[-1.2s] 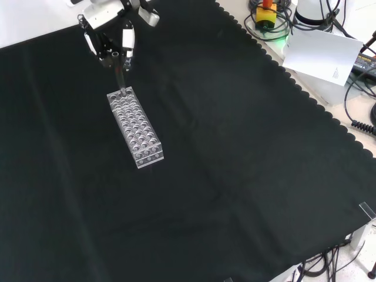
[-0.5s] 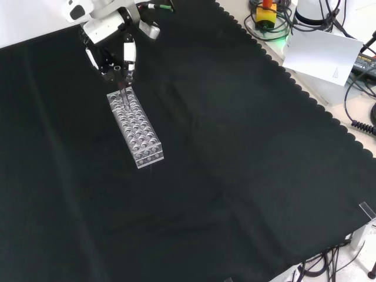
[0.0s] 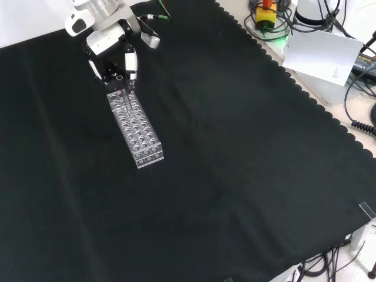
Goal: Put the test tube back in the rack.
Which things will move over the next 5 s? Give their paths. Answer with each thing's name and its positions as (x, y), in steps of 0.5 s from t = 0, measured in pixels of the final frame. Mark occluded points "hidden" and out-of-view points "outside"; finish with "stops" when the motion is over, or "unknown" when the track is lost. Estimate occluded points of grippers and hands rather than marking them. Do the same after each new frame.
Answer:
clear test tube: (125, 97) (127, 101) (129, 106) (130, 109) (131, 112) (132, 115) (134, 118) (135, 121) stops
robot's hand: (119, 88) (120, 92) (123, 99) (124, 100) (125, 104) (126, 108) (129, 115) (132, 119) (133, 119) (136, 121) (121, 121)

